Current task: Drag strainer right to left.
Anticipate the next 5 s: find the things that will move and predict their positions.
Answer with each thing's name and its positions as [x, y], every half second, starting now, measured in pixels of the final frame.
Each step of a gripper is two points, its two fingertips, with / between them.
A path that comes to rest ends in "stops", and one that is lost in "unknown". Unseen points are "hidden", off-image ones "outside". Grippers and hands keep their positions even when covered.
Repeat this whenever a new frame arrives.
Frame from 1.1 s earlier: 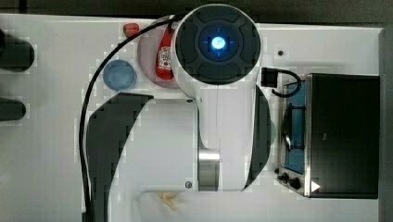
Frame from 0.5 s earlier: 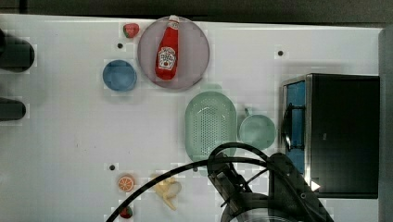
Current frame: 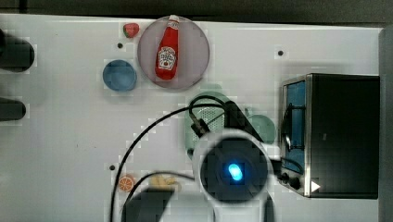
green oval strainer: [211, 129] [211, 129] [211, 129] [208, 130] [201, 130] [184, 129] [162, 129] [143, 128] [124, 128] [111, 127] [99, 127]
gripper: [226, 165]/[204, 134] [215, 162]/[205, 134] [213, 147]/[208, 121] [201, 153]/[199, 129] [188, 149]/[185, 125] [170, 151]/[169, 127] [146, 149]/[145, 124] [127, 149]/[128, 125] [107, 145]/[106, 120] [92, 150]/[92, 126] [79, 145]/[80, 121]

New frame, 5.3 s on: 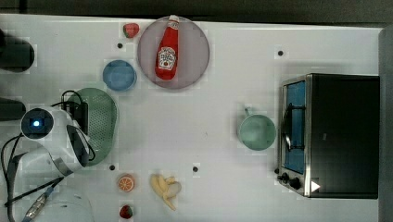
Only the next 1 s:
gripper: [75, 140]/[76, 115] [90, 153]/[85, 129] [108, 120]/[90, 88]

